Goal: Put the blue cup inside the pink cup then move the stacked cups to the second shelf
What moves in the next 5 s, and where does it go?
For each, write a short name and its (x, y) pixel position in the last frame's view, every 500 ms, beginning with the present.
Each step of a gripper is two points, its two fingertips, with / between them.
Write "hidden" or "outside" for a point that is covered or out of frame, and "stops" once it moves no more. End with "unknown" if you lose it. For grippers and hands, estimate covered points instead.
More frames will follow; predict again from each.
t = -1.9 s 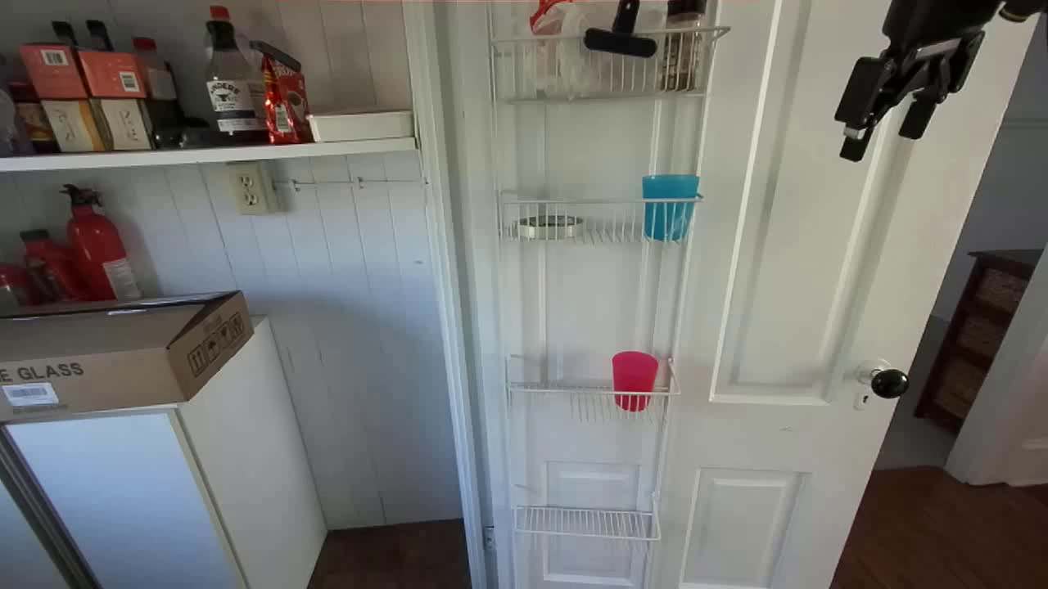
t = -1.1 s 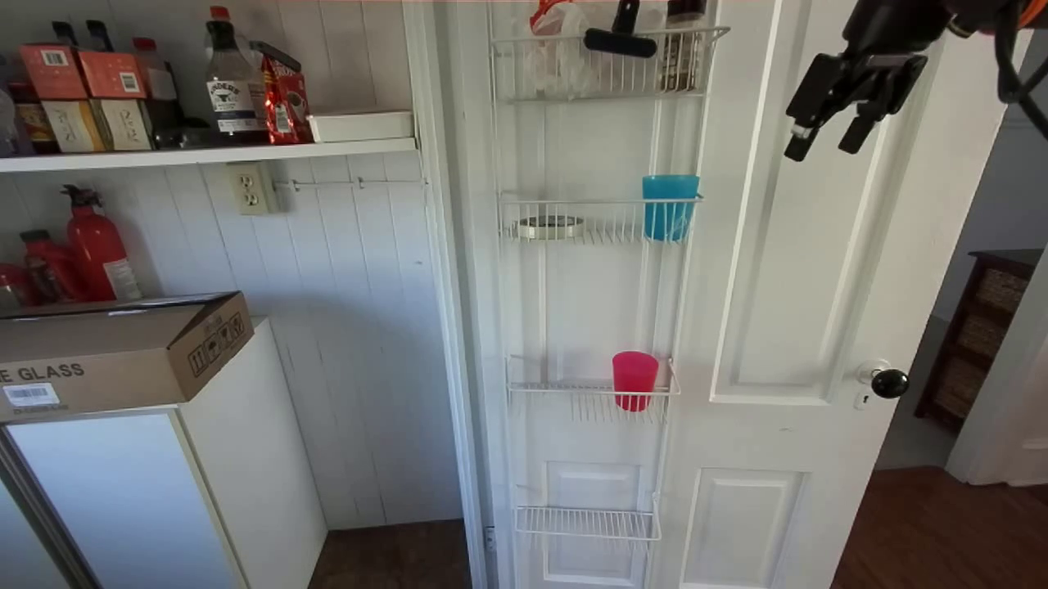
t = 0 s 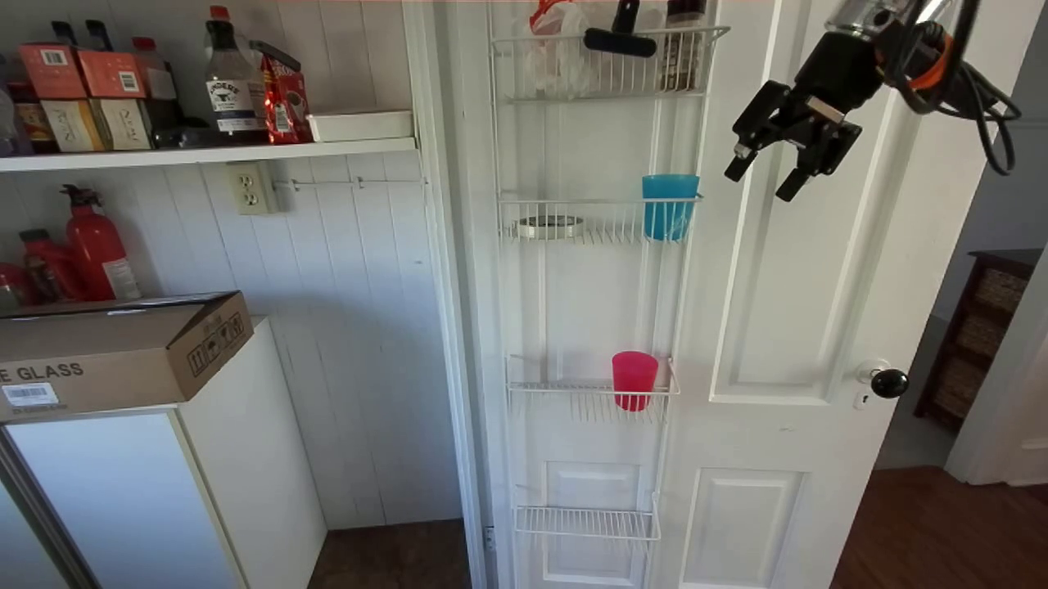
gripper: (779, 198)/(732, 180) (755, 196)/(706, 162) (735, 192)/(698, 160) (717, 191)/(688, 166) (704, 187)/(688, 173) (703, 184)/(700, 181) (716, 191)/(690, 171) (725, 188)/(679, 150) (705, 184)/(676, 160) (701, 187)/(674, 165) (693, 191)/(671, 173)

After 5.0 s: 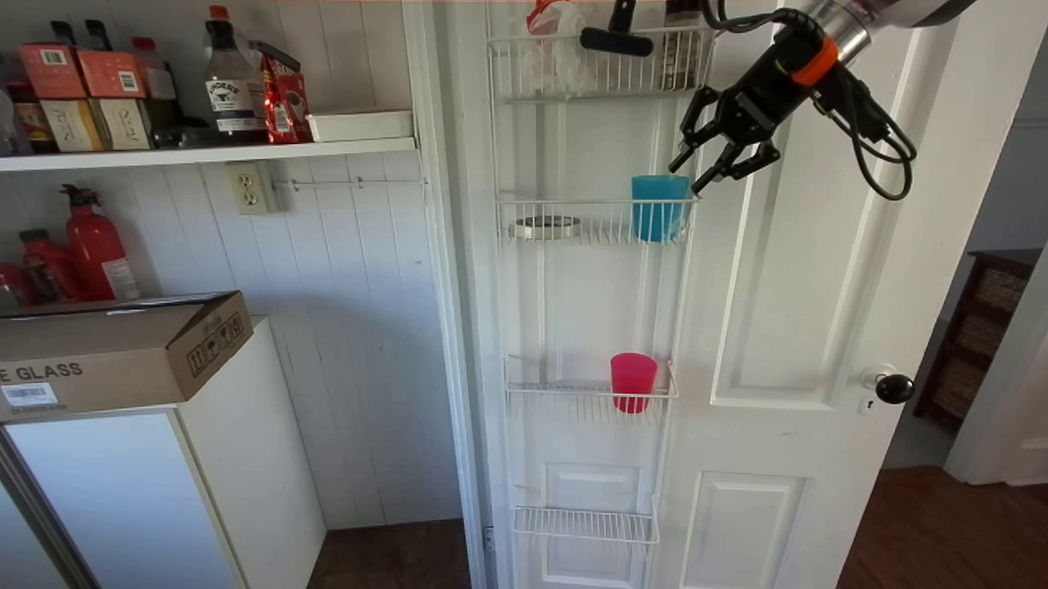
blue plastic cup: (658, 208) (658, 208) (645, 203) (645, 190) (653, 177) (672, 161) (708, 156) (741, 194) (736, 249) (731, 303) (700, 336)
gripper: (693, 191)/(671, 173) (689, 191)/(671, 177) (674, 197)/(662, 187) (675, 192)/(673, 191) (682, 186)/(681, 185) (702, 175)/(701, 173) (738, 170)/(737, 168) (781, 213)/(780, 211) (799, 273)/(797, 271) (785, 307)/(783, 306) (733, 353)/(732, 351)

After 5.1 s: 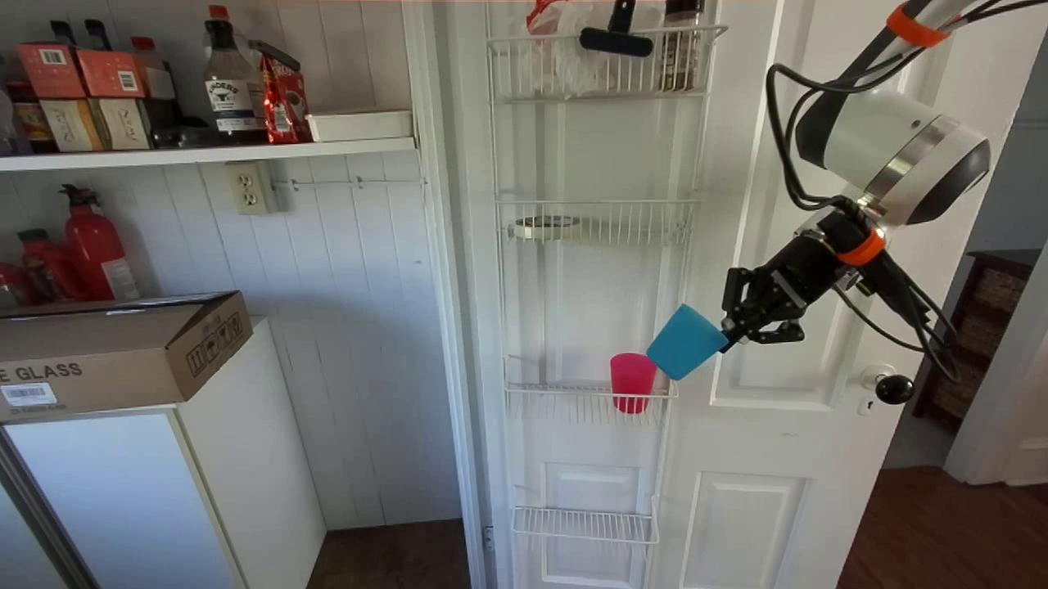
blue plastic cup: (686, 340) (659, 333) (650, 340) (644, 346) (642, 353) (627, 368) stops
gripper: (720, 353)/(718, 351) (690, 344)/(688, 343) (679, 350)/(677, 349) (673, 355)/(671, 354) (671, 362)/(669, 361) (677, 370)/(662, 358) (688, 376)/(651, 348) (677, 373)/(638, 342) (660, 370)/(641, 354) stops

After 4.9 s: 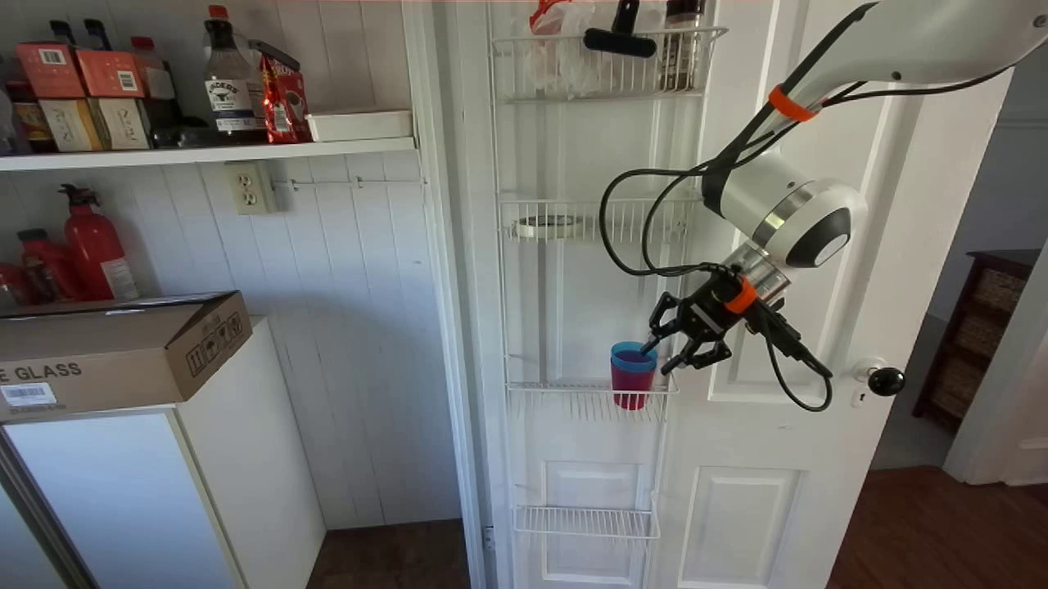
blue plastic cup: (632, 370) (636, 367) (644, 357) (664, 341) (718, 319) (768, 290) (775, 248) (782, 207) (768, 144) (737, 126) (719, 136)
pink plastic cup: (632, 380) (632, 376) (639, 364) (657, 348) (710, 327) (759, 298) (766, 257) (772, 217) (757, 155) (727, 137) (709, 147)
gripper: (662, 373)/(642, 355) (663, 383)/(650, 371) (659, 382)/(656, 380) (682, 359)/(679, 356) (740, 337)/(737, 334) (805, 301)/(801, 299) (814, 291)/(810, 289) (806, 225)/(803, 222) (790, 159)/(787, 157) (761, 140)/(758, 137) (743, 150)/(740, 147)

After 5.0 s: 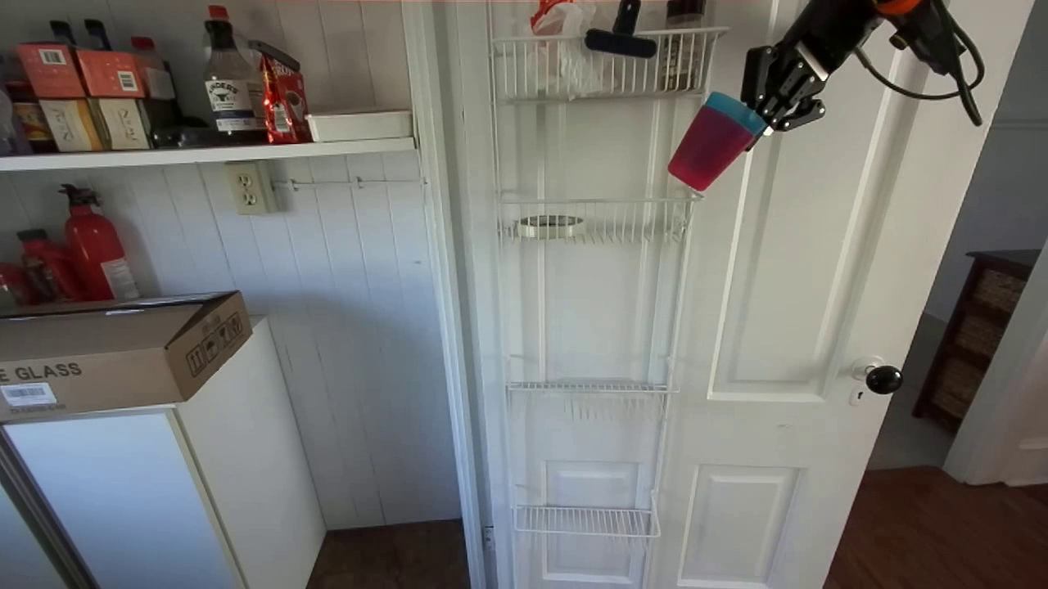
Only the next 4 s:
blue plastic cup: (719, 136) (711, 138) (698, 142) (688, 159) (679, 176) (669, 190) (661, 195) stops
pink plastic cup: (709, 147) (703, 148) (689, 154) (682, 171) (674, 188) (666, 203) stops
gripper: (743, 150)/(740, 147) (736, 149)/(733, 147) (724, 154)/(720, 152) (722, 169)/(718, 167) (720, 188)/(707, 181) (736, 192)/(697, 170) (741, 186)/(692, 158) (754, 170)/(702, 140) (795, 158)/(738, 124)

